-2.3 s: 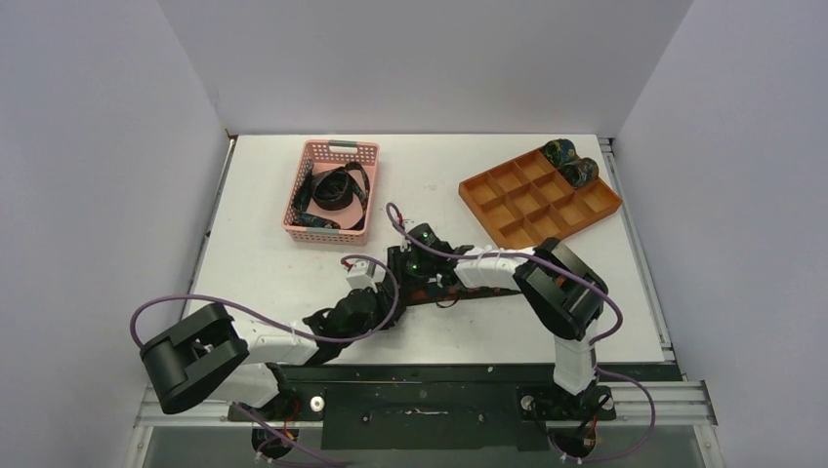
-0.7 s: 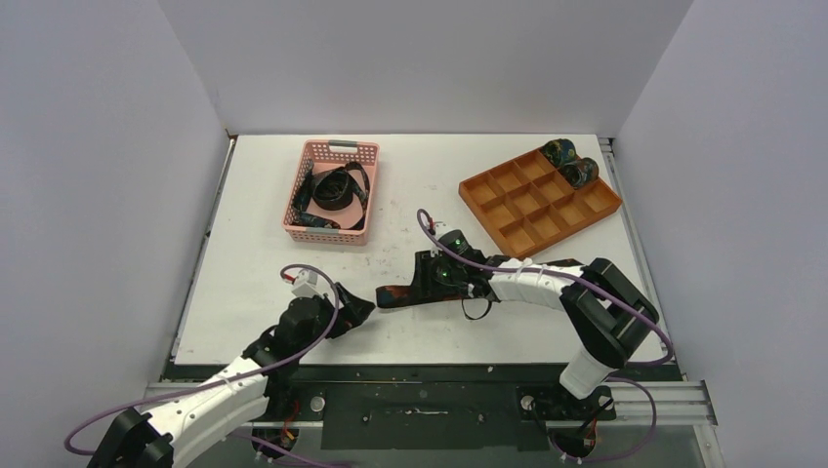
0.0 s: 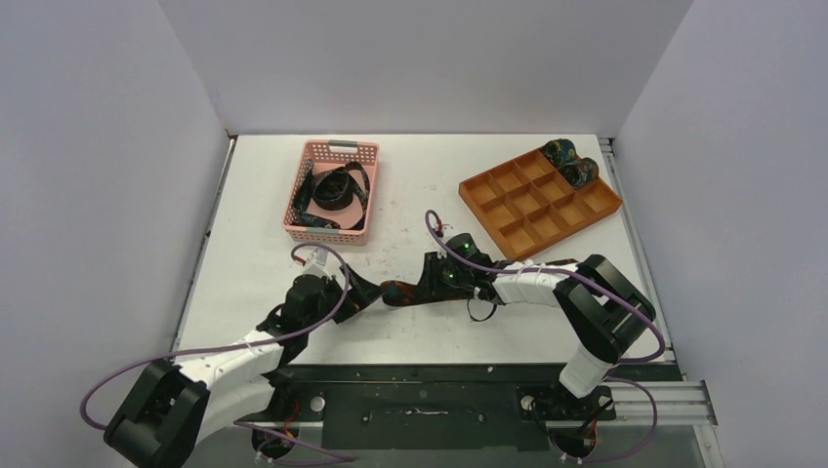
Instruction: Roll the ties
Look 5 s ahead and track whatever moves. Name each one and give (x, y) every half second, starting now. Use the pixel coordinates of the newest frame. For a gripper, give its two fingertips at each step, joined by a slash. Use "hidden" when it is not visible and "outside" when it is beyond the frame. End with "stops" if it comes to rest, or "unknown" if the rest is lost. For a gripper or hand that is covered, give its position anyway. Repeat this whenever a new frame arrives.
dark tie with orange flowers: (474, 286) (474, 286) (474, 286) (474, 286) (472, 286) (470, 287) (450, 286) (433, 286) (424, 286) stops
robot's left gripper: (364, 302)/(383, 290) (389, 302)/(399, 290) (390, 297)/(398, 285) (381, 299)/(390, 286) (386, 297)/(393, 288) (385, 294)/(386, 293) (356, 285)/(357, 284) (337, 282)/(339, 282) (334, 278)/(336, 278) (344, 269)/(346, 270) (360, 276)/(362, 277)
robot's right gripper: (416, 290)/(422, 289) (416, 290)/(421, 289) (415, 290)/(419, 289) (414, 291)/(418, 290) (413, 291)/(416, 290) (410, 296)/(419, 293) (418, 295)/(424, 294) (425, 301)/(430, 300) (445, 317)/(450, 316) (450, 322)/(455, 321) (453, 326)/(458, 325)

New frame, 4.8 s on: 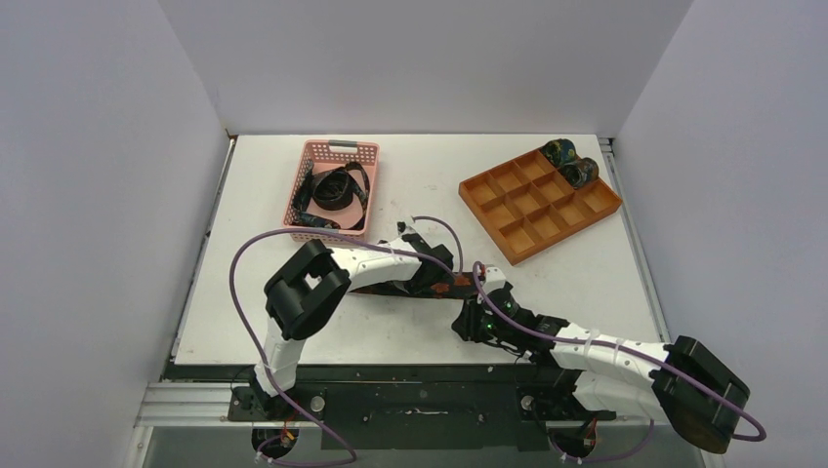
dark tie with orange flowers: (424, 286) (424, 286) (427, 286) (428, 286) (428, 286) (426, 284) (423, 283) (422, 283) (423, 284) (436, 288) (451, 291)
robot's left gripper: (354, 274)/(356, 275) (369, 283)/(383, 289) (369, 276)/(399, 284) (314, 279)/(341, 265) (327, 282)/(342, 264) (332, 283)/(345, 265) (331, 278)/(346, 263) (335, 276)/(351, 266) (329, 272)/(347, 263) (347, 272)/(365, 264) (371, 294)/(386, 286)
robot's right gripper: (453, 326)/(458, 324) (454, 326)/(459, 325) (450, 322)/(460, 319) (400, 292)/(416, 289) (377, 288)/(388, 287) (372, 284)/(377, 284) (376, 279)/(381, 279) (371, 279)/(376, 279) (372, 280)/(377, 280) (390, 284)/(395, 283) (405, 293)/(411, 291)

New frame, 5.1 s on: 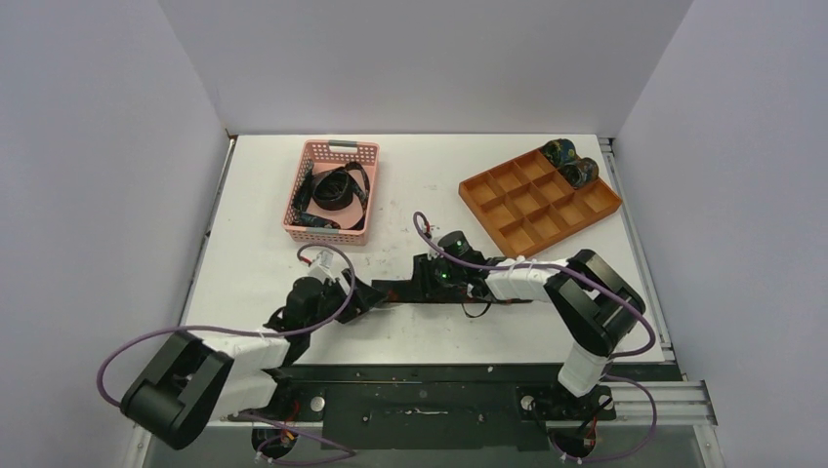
robot's left gripper: (370, 302)/(385, 294) (344, 295)/(364, 284) (344, 290)/(361, 278) (338, 295)/(355, 284) (339, 302)/(356, 290) (338, 300)/(355, 288) (343, 301)/(364, 285) (348, 290)/(367, 275) (357, 301)/(374, 286) stops
robot's right gripper: (407, 295)/(414, 293) (409, 297)/(428, 292) (430, 278)/(446, 278) (400, 259)/(405, 258) (384, 285)/(389, 282) (382, 255)/(400, 246) (437, 289)/(455, 286) (426, 291)/(436, 289) (418, 288)/(427, 287) (414, 284)/(427, 281) (412, 295)/(420, 293)

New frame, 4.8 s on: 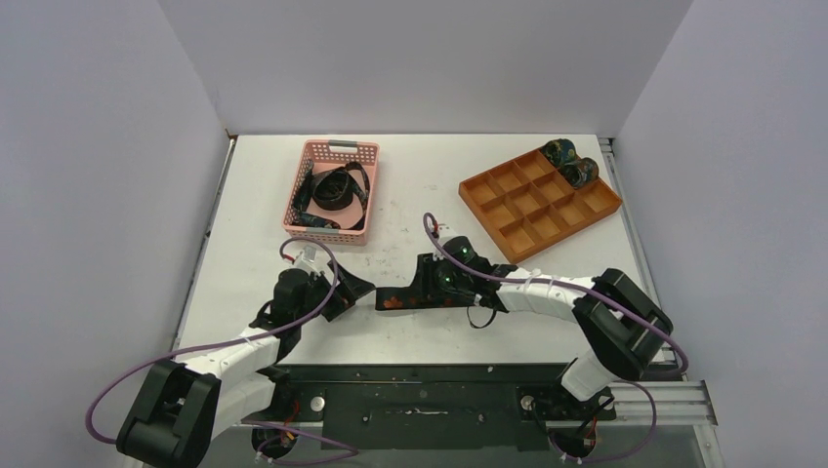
dark tie with orange flowers: (457, 295) (458, 292) (453, 290) (447, 288) (448, 288) (448, 287) (448, 287) (444, 283) (431, 288) (424, 288) (414, 297)
robot's left gripper: (356, 300)/(373, 286) (358, 304)/(376, 290) (370, 300)/(388, 287) (380, 291)/(396, 282) (391, 291)/(401, 285) (381, 286)/(395, 280) (396, 285)/(397, 284) (380, 280)/(383, 280) (341, 292)/(344, 292) (334, 291)/(337, 290) (327, 285)/(330, 285)
robot's right gripper: (409, 290)/(417, 288) (414, 293)/(422, 291) (417, 288)/(423, 287) (417, 286)/(422, 285) (417, 285)/(422, 285) (417, 285)/(421, 285) (416, 285)/(421, 285) (419, 285)/(435, 284) (426, 296)/(437, 294) (426, 283)/(432, 282) (422, 297)/(427, 297)

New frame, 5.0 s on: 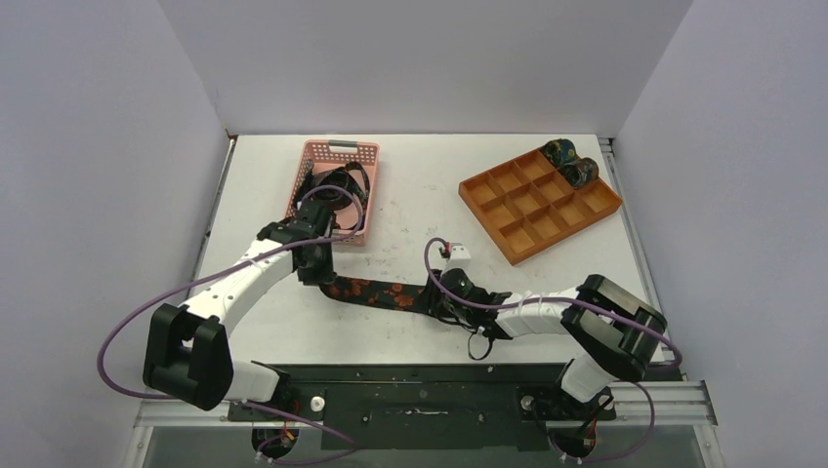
robot's left gripper: (326, 283)/(329, 283) (323, 271)/(326, 271) (330, 266)/(333, 267) (347, 275)/(350, 276) (361, 282)/(380, 287) (350, 274)/(383, 277) (310, 262)/(339, 249) (318, 264)/(347, 257) (320, 267)/(350, 260) (323, 266)/(353, 259) (344, 267)/(371, 264)
robot's right gripper: (420, 299)/(425, 298) (411, 304)/(417, 303) (423, 314)/(436, 311) (439, 309)/(453, 307) (446, 309)/(460, 308) (437, 309)/(454, 306) (375, 294)/(391, 291) (379, 290)/(395, 290) (373, 278)/(390, 277) (386, 282)/(399, 282) (392, 283)/(403, 284)

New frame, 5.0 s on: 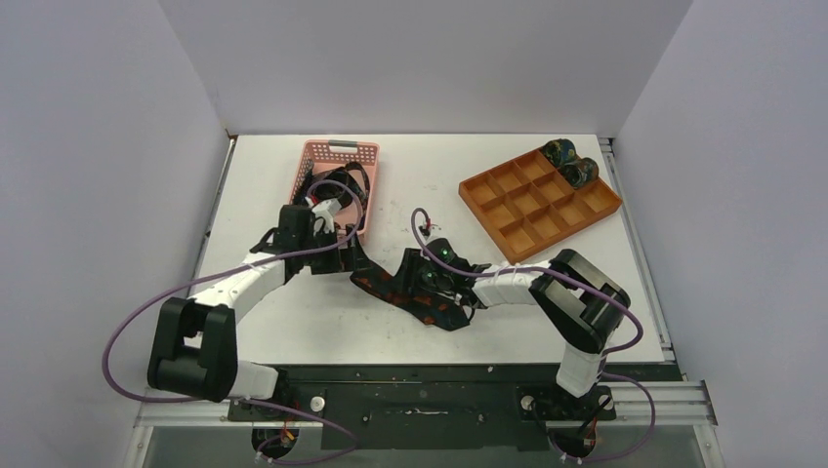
dark tie with orange flowers: (410, 295) (413, 295) (415, 296) (409, 292) (406, 291) (398, 287) (395, 285) hidden hidden (392, 283) (393, 284)
robot's left gripper: (344, 267)/(371, 265) (360, 279)/(378, 274) (372, 277)/(373, 276) (367, 276)/(369, 276) (357, 274)/(361, 274) (354, 271)/(357, 271) (369, 274)/(377, 277) (380, 283)/(411, 292) (349, 275)/(386, 274) (341, 282)/(362, 266) (345, 284)/(363, 267)
robot's right gripper: (392, 283)/(403, 284) (392, 285)/(402, 285) (391, 287)/(404, 286) (417, 295)/(433, 293) (428, 304)/(445, 302) (433, 313)/(449, 311) (445, 316)/(461, 314) (447, 315)/(464, 313) (425, 291)/(442, 289) (380, 281)/(393, 279) (392, 287)/(404, 286)

